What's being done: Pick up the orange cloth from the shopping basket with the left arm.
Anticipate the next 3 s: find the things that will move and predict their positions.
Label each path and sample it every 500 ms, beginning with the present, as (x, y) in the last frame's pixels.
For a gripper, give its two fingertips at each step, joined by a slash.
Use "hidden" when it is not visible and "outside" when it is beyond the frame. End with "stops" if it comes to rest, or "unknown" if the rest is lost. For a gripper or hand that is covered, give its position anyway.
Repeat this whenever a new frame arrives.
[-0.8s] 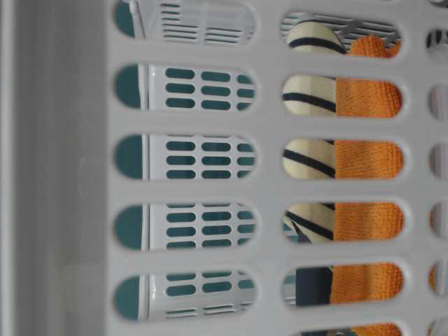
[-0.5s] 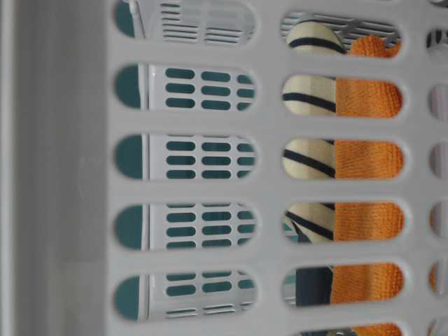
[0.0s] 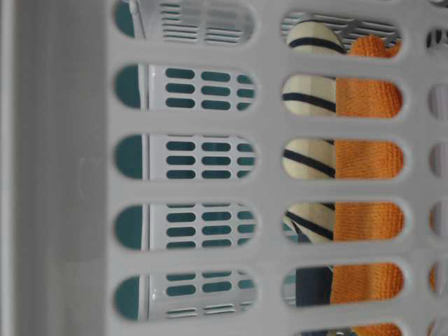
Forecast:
orange cloth: (378, 192) (378, 192) (378, 192) (384, 196) (377, 194) (215, 179) (91, 168)
robot gripper: outside (191, 230)/(188, 212) (248, 249)/(303, 206) (399, 248)/(402, 200) (400, 220)/(402, 209) outside outside

